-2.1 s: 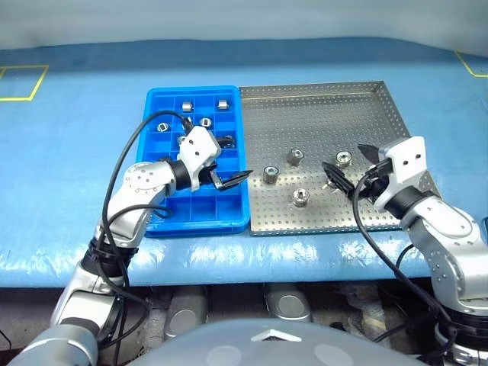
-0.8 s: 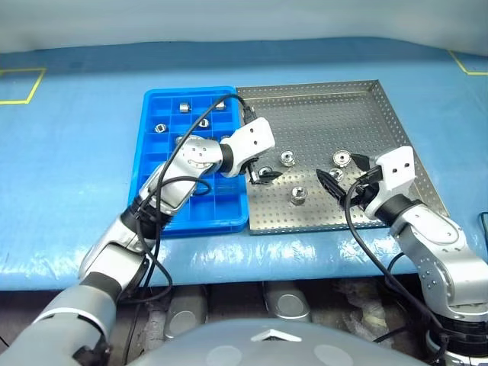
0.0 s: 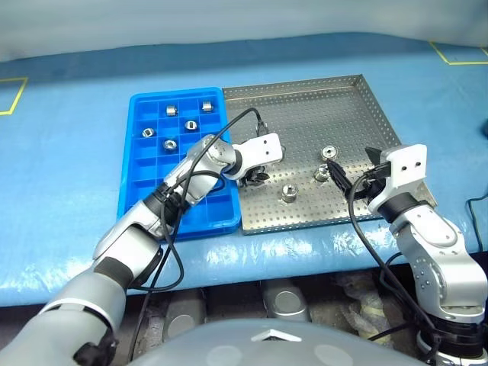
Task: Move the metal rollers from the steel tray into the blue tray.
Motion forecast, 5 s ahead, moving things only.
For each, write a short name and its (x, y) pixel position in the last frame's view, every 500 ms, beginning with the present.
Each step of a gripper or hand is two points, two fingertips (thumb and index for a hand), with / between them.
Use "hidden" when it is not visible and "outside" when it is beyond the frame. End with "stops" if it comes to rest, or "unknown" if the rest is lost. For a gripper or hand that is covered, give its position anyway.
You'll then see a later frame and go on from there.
metal roller: (258, 173) (254, 172) (256, 173) (256, 173) (256, 173) (253, 171) (250, 169) (237, 170) (219, 171) stops
metal roller: (279, 153) (276, 153) (275, 153) (276, 154) (277, 154) (275, 153) (273, 153) (263, 153) (244, 154) stops
metal roller: (289, 193) (286, 192) (288, 192) (288, 192) (288, 192) (287, 192) (285, 192) (273, 193) (252, 194) (253, 194) (256, 195)
metal roller: (329, 154) (326, 153) (328, 153) (328, 154) (329, 154) (327, 153) (326, 153) (315, 153) (296, 151) stops
metal roller: (323, 173) (319, 172) (320, 173) (321, 173) (321, 174) (319, 173) (317, 173) (304, 172) (285, 171) stops
perforated steel tray: (317, 153) (313, 152) (316, 153) (316, 153) (316, 153) (315, 153) (313, 152) (299, 152) (278, 153) stops
blue compartment tray: (178, 162) (175, 163) (177, 162) (178, 162) (178, 162) (176, 163) (174, 163) (160, 166) (138, 171) stops
left gripper: (259, 155)/(270, 177) (253, 159)/(264, 175) (251, 156)/(265, 170) (255, 159)/(264, 176) (256, 162)/(261, 175) (253, 153)/(258, 168) (250, 144)/(255, 161) (242, 140)/(245, 157) (231, 143)/(232, 162) (223, 157)/(221, 176) (221, 164)/(217, 181)
right gripper: (326, 159)/(365, 148) (325, 158)/(364, 146) (317, 159)/(355, 146) (318, 158)/(355, 147) (319, 157)/(356, 146) (315, 155)/(353, 144) (312, 153)/(349, 142) (308, 153)/(345, 142) (307, 155)/(344, 146) (304, 155)/(341, 144) (303, 155)/(340, 143)
human hand: outside outside outside outside outside outside (404, 171)/(395, 141) (397, 170)/(383, 140) (390, 165)/(361, 137) (392, 169)/(387, 151) (467, 291)/(478, 294)

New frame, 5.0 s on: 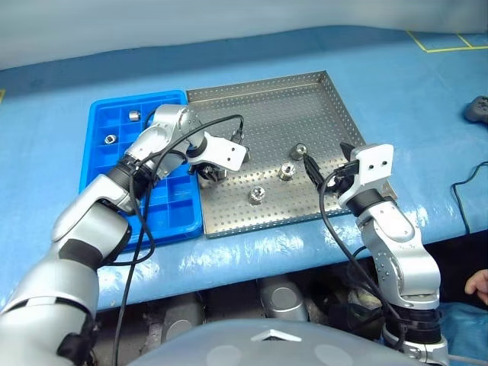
metal roller: (220, 172) (221, 175) (192, 144) (145, 152) (140, 155) hidden (124, 170) (119, 173) (119, 174) (122, 172) (127, 168)
metal roller: (243, 155) (247, 156) (249, 155) (271, 156) (274, 160) (272, 158) (261, 158) (280, 161) (289, 163) (292, 163) (297, 165)
metal roller: (256, 195) (254, 197) (255, 194) (276, 197) (280, 199) (278, 199) (264, 197) (259, 196) (259, 196) (261, 196) (268, 196)
metal roller: (298, 152) (298, 152) (300, 153) (327, 163) (331, 166) (329, 164) (313, 156) (306, 154) (306, 154) (309, 155) (315, 157)
metal roller: (287, 172) (287, 172) (288, 172) (314, 180) (319, 182) (317, 180) (299, 175) (295, 174) (298, 175) (301, 175) (307, 177)
perforated steel tray: (281, 153) (281, 153) (284, 153) (311, 158) (317, 160) (314, 159) (295, 155) (288, 154) (288, 154) (291, 154) (298, 156)
blue compartment tray: (140, 169) (140, 169) (144, 168) (171, 155) (177, 154) (173, 156) (153, 163) (148, 166) (148, 166) (151, 164) (156, 161)
left gripper: (221, 164)/(217, 181) (226, 168)/(221, 181) (191, 137)/(198, 151) (140, 148)/(152, 159) (155, 148)/(170, 158) (240, 130)/(259, 143) (253, 151)/(266, 159) (255, 153)/(265, 157) (258, 150)/(265, 153) (253, 151)/(259, 154) (246, 144)/(253, 147)
right gripper: (303, 155)/(340, 143) (304, 154)/(341, 143) (291, 162)/(327, 146) (286, 160)/(320, 143) (286, 161)/(320, 145) (294, 166)/(329, 152) (303, 167)/(340, 155) (303, 166)/(340, 153) (292, 170)/(328, 157) (259, 184)/(292, 170) (251, 198)/(279, 181)

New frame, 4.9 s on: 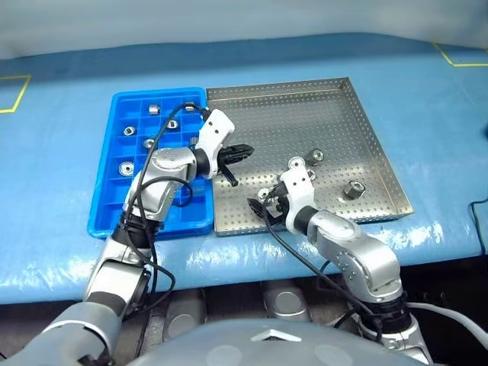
metal roller: (127, 169) (130, 166) (133, 165) (150, 157) (148, 158) (146, 159) (137, 162) (131, 165) stops
metal roller: (297, 165) (300, 166) hidden (319, 175) (318, 174) (316, 173) (307, 169) (301, 167) (299, 167) (285, 156) (268, 149)
metal roller: (265, 196) (265, 185) (216, 142) (199, 153) (201, 172) (209, 180) (202, 182) (196, 183) stops
metal roller: (314, 157) (318, 159) (321, 160) (339, 168) (337, 167) (335, 166) (325, 162) (319, 159) stops
metal roller: (307, 176) (310, 178) hidden (329, 188) (326, 187) (325, 186) (317, 181) (312, 180) (309, 180) (300, 167) (287, 159)
metal roller: (354, 190) (358, 192) (362, 195) (377, 207) (376, 206) (374, 204) hidden hidden (358, 192) stops
perforated steel tray: (297, 156) (300, 156) (304, 157) (323, 162) (321, 161) (319, 161) (309, 158) (302, 156) stops
blue compartment tray: (155, 162) (159, 160) (162, 159) (180, 153) (178, 154) (177, 154) (166, 156) (160, 160) stops
left gripper: (249, 146)/(255, 149) (228, 127)/(234, 130) (174, 86)/(182, 87) (152, 100)/(159, 101) (149, 99)/(157, 100) (162, 101)/(169, 102) (238, 127)/(245, 129) (241, 124)/(248, 127) (240, 124)/(247, 127) (250, 137)/(256, 141) (255, 150)/(262, 156)
right gripper: (248, 199)/(278, 181) (251, 185)/(271, 173) (201, 145)/(222, 131) (185, 158)/(208, 143) (189, 178)/(210, 163) (187, 176)/(207, 156) (300, 165)/(325, 156) (301, 174)/(322, 163) (300, 181)/(319, 172) (288, 169)/(309, 160) (271, 162)/(295, 153)

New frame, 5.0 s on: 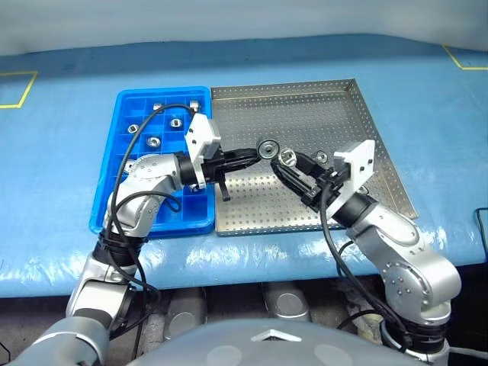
metal roller: (129, 166) (129, 166) hidden hidden hidden (132, 163) (133, 163) (134, 163) hidden (143, 159) (144, 158)
metal roller: (268, 149) (281, 147) (271, 143) (249, 165) (252, 159) (254, 139) (255, 138) (262, 145) (214, 130) (150, 165) (131, 191)
metal roller: (194, 184) (194, 184) (194, 184) (194, 184) (196, 183) hidden hidden hidden (195, 183) (203, 181) (206, 181)
metal roller: (287, 159) (284, 165) (278, 167) (260, 189) (262, 180) (265, 168) (264, 165) (271, 169) (275, 159) (277, 143) (274, 142)
perforated steel tray: (300, 156) (300, 156) (300, 156) (300, 156) (303, 156) (303, 156) (303, 157) (305, 157) (303, 156) (312, 159) (317, 160)
blue compartment tray: (157, 161) (157, 161) (157, 161) (158, 160) (160, 159) (161, 159) (162, 159) (162, 158) (161, 158) (170, 156) (174, 154)
left gripper: (255, 150)/(262, 156) (265, 137)/(271, 154) (259, 134)/(266, 157) (255, 120)/(261, 138) (256, 127)/(260, 143) (249, 129)/(266, 149) (252, 132)/(269, 143) (267, 141)/(278, 143) (219, 124)/(233, 132) (146, 160)/(167, 171) (125, 185)/(147, 196)
right gripper: (271, 162)/(295, 153) (272, 168)/(294, 159) (264, 174)/(287, 158) (248, 199)/(268, 177) (249, 190)/(271, 169) (250, 176)/(272, 156) (251, 173)/(272, 155) (258, 176)/(278, 158) (262, 164)/(283, 149) (262, 150)/(286, 135) (259, 148)/(284, 133)

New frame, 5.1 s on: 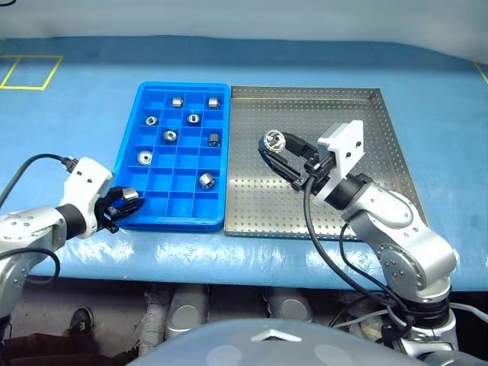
metal roller: (145, 158) (142, 159) (141, 159) (142, 159) (142, 159) hidden (118, 172) (92, 188) (86, 193) (84, 194) (117, 176)
metal roller: (130, 194) (129, 206) (128, 208) (128, 208) (129, 208) (130, 208) (109, 225) (89, 244) (84, 249) (82, 251) (108, 228)
metal roller: (207, 181) (204, 181) hidden hidden hidden (209, 180) hidden (165, 195) (159, 197) (158, 198) hidden
metal roller: hidden hidden (330, 166) (331, 166) (332, 167) (332, 167) (308, 158) (282, 153) (278, 148) (278, 137) (203, 122)
metal roller: (273, 142) (252, 154) (201, 170) (168, 178) (171, 200) (183, 207) hidden (144, 230) (140, 234) (138, 235) hidden
metal roller: hidden hidden (368, 203) (369, 204) (370, 204) (374, 207) hidden (323, 177) (318, 174) (316, 174) (346, 191)
perforated steel tray: (317, 160) (315, 160) (313, 159) (314, 159) (315, 160) (315, 161) (290, 155) (264, 152) (258, 152) (256, 152) (289, 157)
blue compartment tray: (175, 154) (172, 155) (171, 155) (172, 155) (173, 154) (173, 155) (147, 165) (121, 178) (115, 182) (113, 183) (146, 168)
left gripper: (124, 188)/(145, 200) (127, 153)/(157, 172) (125, 119)/(157, 133) (116, 113)/(149, 125) (128, 115)/(159, 128) (193, 119)/(220, 138) (295, 125)/(317, 151) (289, 146)/(302, 163) (280, 141)/(291, 154) (274, 131)/(286, 140) (197, 118)/(217, 126)
right gripper: (258, 149)/(283, 133) (240, 160)/(262, 146) (193, 178)/(212, 162) (160, 187)/(179, 168) (169, 198)/(189, 176) (226, 160)/(249, 142) (319, 162)/(345, 158) (333, 161)/(363, 158) (330, 161)/(360, 159) (319, 164)/(349, 162) (286, 166)/(315, 158)

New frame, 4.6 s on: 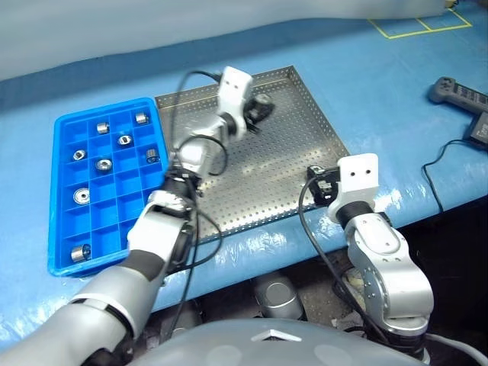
metal roller: (82, 196) (125, 171) (152, 156) hidden hidden hidden hidden (134, 162) (134, 162) (134, 162) hidden
metal roller: (80, 252) (115, 221) (134, 204) (130, 207) (128, 208) (129, 208) hidden hidden hidden hidden (120, 215)
metal roller: hidden hidden (210, 180) (207, 180) (204, 181) (205, 181) (202, 182) (199, 183) stops
metal roller: (262, 104) (189, 127) (154, 143) (165, 154) (158, 176) (158, 182) hidden hidden hidden hidden (149, 186)
metal roller: hidden hidden (185, 206) (181, 208) (179, 208) (180, 208) (178, 209) (175, 210) stops
metal roller: (315, 174) (354, 196) (376, 208) (371, 205) (369, 203) hidden hidden (364, 197) (361, 197) (357, 180) (303, 144)
perforated steel tray: (254, 152) (297, 158) (321, 162) (316, 160) (314, 159) (315, 160) (311, 159) (307, 158) (305, 158) stops
blue compartment tray: (111, 184) (155, 164) (179, 153) (174, 154) (172, 155) (173, 155) (169, 156) (165, 158) (163, 158) stops
left gripper: (258, 98)/(274, 107) (182, 123)/(202, 131) (146, 139)/(168, 147) (157, 149)/(177, 159) (152, 167)/(176, 175) (169, 143)/(197, 158) (184, 139)/(212, 155) (197, 141)/(225, 158) (199, 141)/(227, 158) (196, 135)/(224, 152) (152, 116)/(185, 137)
right gripper: (309, 168)/(339, 162) (281, 165)/(309, 157) (265, 164)/(293, 154) (269, 164)/(297, 155) (274, 163)/(302, 154) (306, 162)/(331, 153) (331, 171)/(356, 166) (353, 184)/(378, 182) (352, 186)/(372, 190) (347, 175)/(366, 174) (283, 145)/(306, 138)

